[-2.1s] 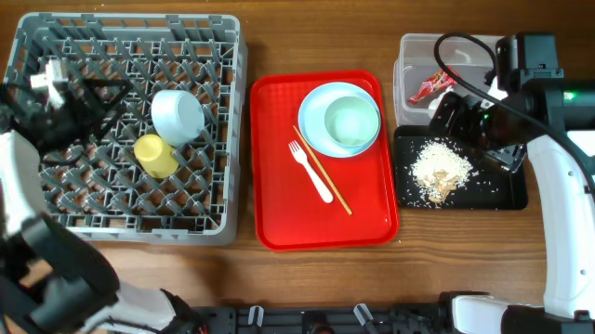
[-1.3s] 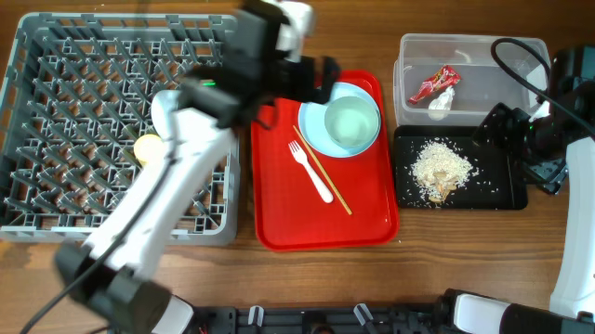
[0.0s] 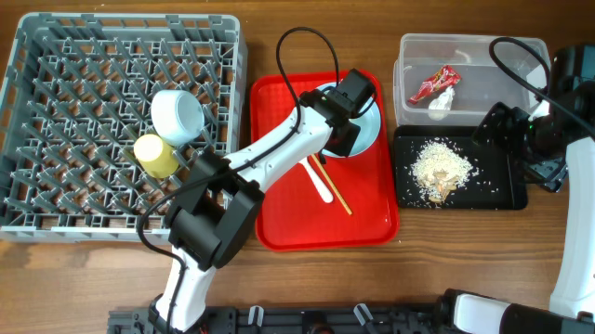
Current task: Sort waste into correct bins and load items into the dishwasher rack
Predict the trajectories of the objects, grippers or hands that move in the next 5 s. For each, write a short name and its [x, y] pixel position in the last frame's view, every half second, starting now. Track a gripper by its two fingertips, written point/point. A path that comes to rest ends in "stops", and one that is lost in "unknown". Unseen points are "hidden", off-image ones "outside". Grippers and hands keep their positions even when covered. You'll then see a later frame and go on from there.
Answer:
pale green bowl: [337, 116] [323, 115] [311, 115] [305, 94] [245, 59] [204, 46] [192, 60] [176, 69] [173, 71] hidden [173, 71]
light blue plate: [339, 120] [328, 119] [320, 118] stops
robot's left gripper: [328, 135]/[341, 141] [331, 137]/[338, 141] [333, 134]/[333, 134] [327, 102]/[327, 102] [238, 41]/[238, 41] [202, 38]/[202, 38] [185, 49]/[185, 49] [127, 73]/[125, 51] [102, 73]/[107, 47] [188, 101]/[226, 79] [249, 143]/[294, 127]

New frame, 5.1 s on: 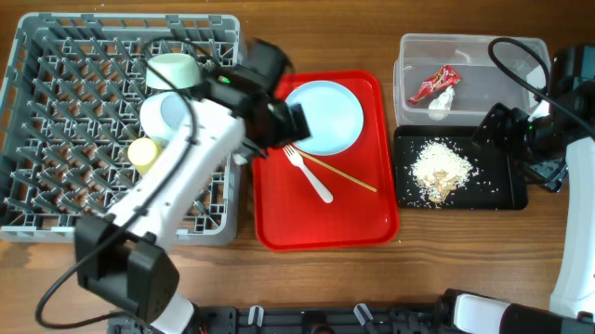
white plastic fork: [309, 173] [309, 173] [309, 173] [308, 174] [302, 179] [301, 182] [293, 185] [270, 162] [232, 138] [216, 132] [217, 131]
robot's left gripper: [259, 154]/[305, 138] [275, 179]/[317, 167] [277, 182]/[318, 170] [283, 184]/[310, 176] [291, 183]/[304, 179] [297, 183]/[306, 181] [298, 183]/[299, 182] [275, 154]/[276, 153] [225, 124]/[225, 124] [210, 128]/[218, 129] [207, 129]/[222, 130]

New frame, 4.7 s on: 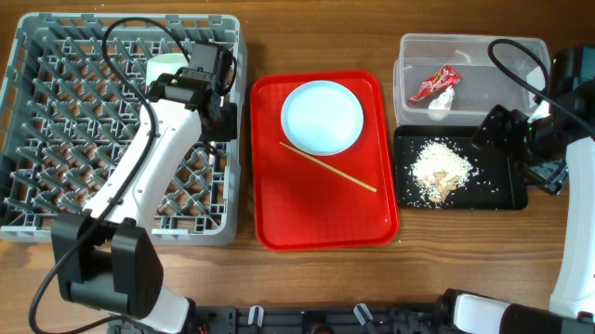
wooden chopstick: [328, 167] [328, 167] [328, 167] [328, 167] [328, 167] [327, 170] [316, 170] [294, 158] [272, 145] [250, 133] [228, 120]
robot's left gripper: [207, 129]/[222, 130] [218, 129]/[235, 129] [300, 145]/[319, 141] [320, 172]/[339, 168] [320, 170]/[340, 165] [314, 173]/[335, 168] [312, 177]/[320, 175] [308, 188]/[310, 188] [288, 170]/[288, 170] [231, 113]/[231, 113] [209, 114]/[224, 115]

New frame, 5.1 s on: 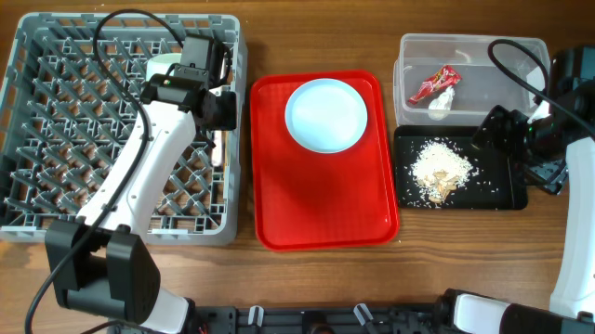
light blue plate: [326, 116] [326, 116] [326, 116] [305, 135] hidden hidden [232, 65] [228, 75] [224, 96] [224, 105] [224, 105]
white plastic fork: [218, 131] [224, 138] [224, 141] [224, 141] hidden hidden [224, 141] stops
robot's left gripper: [206, 115]/[228, 115] [239, 104]/[266, 106] [326, 129]/[350, 145] [324, 159]/[336, 169] [335, 169]/[335, 169] [339, 152]/[339, 152] [280, 80]/[280, 80] [231, 71]/[231, 71] [211, 79]/[229, 73] [162, 105]/[198, 88] [157, 164]/[201, 145]
robot's right gripper: [476, 144]/[525, 176] [476, 143]/[525, 175] [476, 143]/[524, 175] [475, 142]/[524, 174] [475, 141]/[524, 173] [475, 142]/[524, 174] [475, 142]/[524, 174] [475, 143]/[524, 174] [475, 142]/[524, 173] [439, 106]/[485, 126] [387, 116]/[434, 123]

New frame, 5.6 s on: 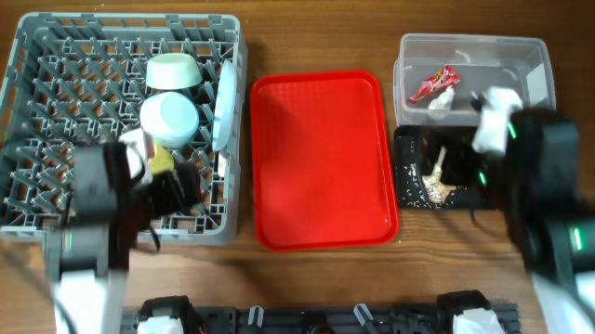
robot's left gripper: [149, 189]/[197, 176] [139, 202]/[191, 192] [140, 206]/[192, 195] [141, 206]/[192, 196] [141, 206]/[192, 196] [141, 207]/[192, 196] [141, 207]/[192, 196] [141, 207]/[192, 196] [138, 191]/[190, 185] [153, 172]/[201, 173] [154, 177]/[201, 176]
robot's right gripper: [420, 140]/[474, 143] [436, 172]/[492, 175] [435, 173]/[491, 176] [457, 175]/[518, 173] [436, 163]/[490, 156] [409, 175]/[456, 167] stops

